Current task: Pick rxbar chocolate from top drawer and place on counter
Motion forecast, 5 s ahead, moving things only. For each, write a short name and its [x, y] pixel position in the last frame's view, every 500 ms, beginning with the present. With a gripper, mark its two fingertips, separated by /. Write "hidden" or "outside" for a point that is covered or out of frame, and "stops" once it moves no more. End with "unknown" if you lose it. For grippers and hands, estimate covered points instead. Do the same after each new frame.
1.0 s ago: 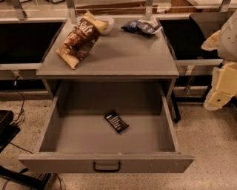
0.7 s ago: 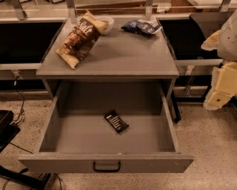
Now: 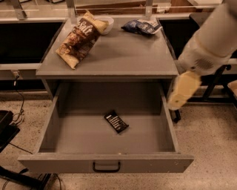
robot gripper with yellow fingers: [172, 108]/[178, 65] [144, 120]/[156, 85] [127, 128]/[140, 98] [123, 130]/[137, 101] [117, 132]/[132, 105] [111, 134]/[127, 110] [109, 133]/[127, 110] [105, 134]/[125, 113] [106, 134]/[123, 114] [109, 131]/[120, 118] [112, 129]/[120, 117]

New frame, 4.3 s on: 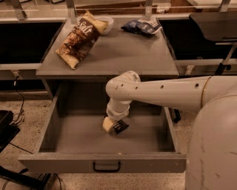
black RXBAR chocolate bar: [117, 122] [118, 121] [119, 120] [120, 112] [120, 92] [120, 67] [118, 49] [115, 34] [121, 37] [133, 50] [137, 54]
robot gripper with yellow fingers: [108, 131]/[120, 118] [111, 129]/[120, 117] [113, 127]/[121, 117] [116, 119]/[122, 110] [118, 99]/[123, 90] [119, 74]/[123, 64] [117, 56]/[121, 46] [114, 40]/[118, 31] [120, 43]/[125, 35] [131, 54]/[136, 47] [135, 58]/[140, 51]

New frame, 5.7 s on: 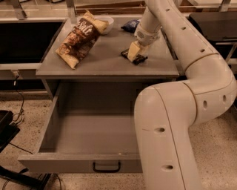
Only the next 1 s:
robot gripper with yellow fingers: [131, 61]/[143, 50] [128, 56]/[151, 40] [137, 37]/[159, 21]

